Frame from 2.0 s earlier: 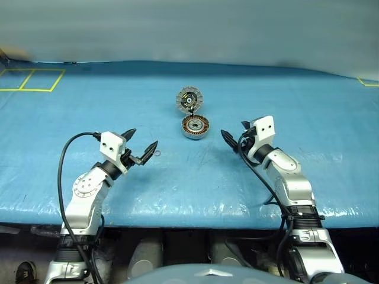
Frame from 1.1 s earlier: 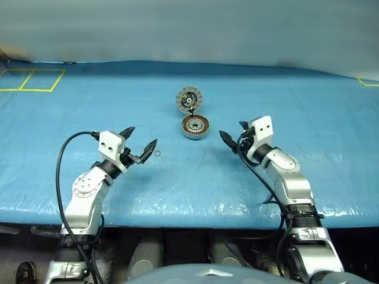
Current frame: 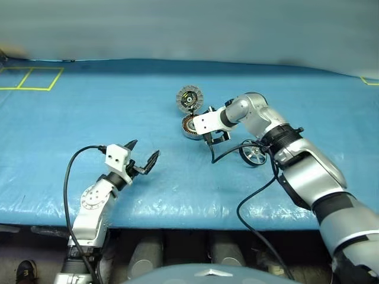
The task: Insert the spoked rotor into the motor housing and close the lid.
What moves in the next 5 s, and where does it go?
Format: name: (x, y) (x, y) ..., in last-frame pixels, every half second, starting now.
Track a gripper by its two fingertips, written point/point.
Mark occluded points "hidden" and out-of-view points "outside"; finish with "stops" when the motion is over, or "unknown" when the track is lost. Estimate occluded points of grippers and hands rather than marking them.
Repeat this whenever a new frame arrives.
motor housing with copper coils: (195, 127) (193, 127) (192, 127) (192, 128) (191, 150) (192, 157) (186, 162) (179, 167) stops
round silver motor lid: (189, 99) (187, 99) (186, 99) (184, 100) (191, 120) (198, 128) (189, 131) (181, 134) stops
left gripper: (137, 140)/(159, 150) (135, 143)/(158, 153) (133, 145)/(156, 154) (132, 145)/(155, 154) (132, 142)/(155, 151) (133, 141)/(155, 151) (132, 142)/(155, 151) (132, 143)/(155, 152) (131, 142)/(150, 155) (140, 143)/(157, 158) (151, 147)/(161, 156)
right gripper: (196, 136)/(201, 117) (192, 137)/(194, 117) (188, 138)/(191, 118) (187, 137)/(191, 120) (187, 162)/(192, 146) (187, 170)/(192, 152) (180, 175)/(187, 151) (174, 180)/(181, 151) (174, 163)/(187, 140) stops

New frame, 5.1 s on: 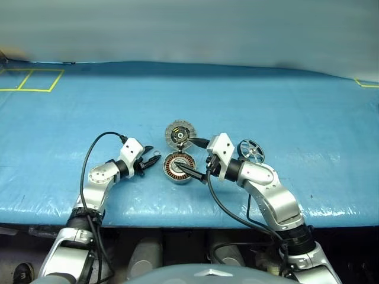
small metal washer: (157, 153) (152, 152) (159, 151) (176, 159) (181, 160) (183, 158) (185, 158) (184, 164) (185, 164) (184, 165) hidden
left gripper: (153, 147)/(161, 156) (150, 149)/(155, 153) (158, 148)/(161, 153) (175, 155)/(179, 162) (181, 157)/(182, 164) (184, 156)/(184, 161) (186, 156)/(185, 161) (186, 162)/(185, 166) (187, 163)/(186, 167) (185, 155)/(184, 158) (174, 146)/(174, 149)
right gripper: (174, 162)/(188, 139) (176, 162)/(189, 138) (200, 175)/(213, 154) (201, 180)/(213, 160) (200, 181)/(212, 161) (200, 180)/(212, 161) (200, 180)/(213, 160) (200, 179)/(213, 159) (199, 178)/(212, 158) (198, 177)/(211, 158) (208, 164)/(224, 146)

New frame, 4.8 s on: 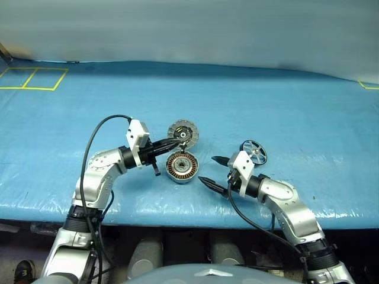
spoked rotor: (253, 153) (256, 154) (256, 154) (255, 154) (253, 154) (253, 154) (253, 154) (254, 154) (256, 153) (262, 154) (263, 154)
left gripper: (181, 140)/(180, 142) (165, 156)/(165, 159) (163, 155)/(164, 157) (163, 156)/(163, 159) (162, 158)/(163, 160) (163, 159)/(164, 161) (163, 159)/(164, 160) (162, 160)/(163, 162) (162, 159)/(162, 162) stops
right gripper: (198, 177)/(211, 157) (224, 144)/(244, 130) (245, 146)/(266, 130) (244, 148)/(264, 135) (244, 151)/(262, 139) (246, 153)/(260, 143) (248, 156)/(259, 147) (249, 157)/(258, 147) (250, 158)/(260, 148) (255, 159)/(264, 150) (256, 160)/(266, 150)

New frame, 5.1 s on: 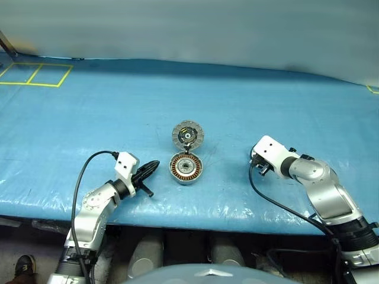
spoked rotor: (264, 154) (264, 153) (263, 153) (264, 153) (262, 154) (255, 151) (231, 145) (202, 160) (193, 161) (188, 162) (187, 162)
left gripper: (159, 160)/(159, 163) (160, 161)/(160, 163) (160, 161)/(161, 163) (160, 161)/(161, 163) (159, 162)/(160, 164) (158, 160)/(158, 163) (160, 158)/(162, 160) (165, 166)/(166, 169) stops
right gripper: (256, 160)/(266, 150) (256, 155)/(266, 146) (260, 157)/(270, 148) (260, 158)/(270, 149) (257, 160)/(267, 151) (250, 158)/(261, 149) (229, 155)/(237, 144) (203, 169)/(208, 157) (195, 170)/(199, 156) (191, 171)/(194, 157) (189, 171)/(193, 155)

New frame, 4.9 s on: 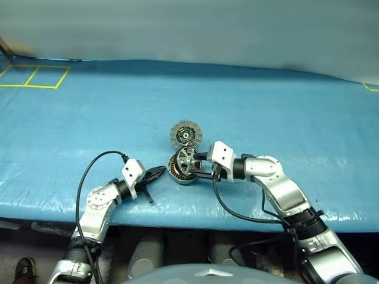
round silver motor lid: (186, 135) (185, 135) (183, 134) (181, 136) (177, 156) (176, 164) (176, 164) (176, 164) (180, 164) (181, 165) (183, 166)
spoked rotor: (188, 162) (184, 166) (182, 165) (180, 166) hidden hidden hidden hidden hidden hidden hidden
left gripper: (166, 166)/(166, 169) (165, 167)/(166, 169) (160, 166)/(161, 168) (159, 166)/(160, 168) (153, 165)/(154, 167) (151, 164)/(153, 166) (154, 165)/(155, 167) stops
right gripper: (189, 172)/(193, 156) (185, 168)/(192, 149) (220, 132)/(221, 130) (188, 125)/(188, 122) (184, 151)/(185, 148) (182, 159)/(185, 154) (170, 164)/(180, 144) (168, 170)/(178, 148) (173, 171)/(180, 152) (174, 172)/(180, 153) (176, 173)/(181, 154)

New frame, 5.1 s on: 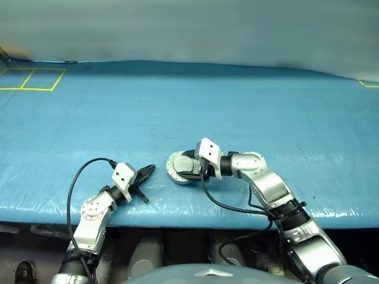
left gripper: (155, 164)/(156, 167) (155, 165)/(155, 167) (156, 164)/(156, 167) (158, 160)/(159, 162) (169, 151)/(170, 154) (175, 154)/(176, 157) (175, 157)/(175, 160) stops
right gripper: (176, 173)/(182, 154) (174, 172)/(180, 153) (175, 171)/(181, 152) (177, 169)/(182, 149) (177, 169)/(183, 149) (179, 169)/(185, 149) (178, 169)/(186, 147) (190, 152)/(201, 134) (198, 155)/(207, 149) (195, 166)/(198, 170) (195, 164)/(198, 169)

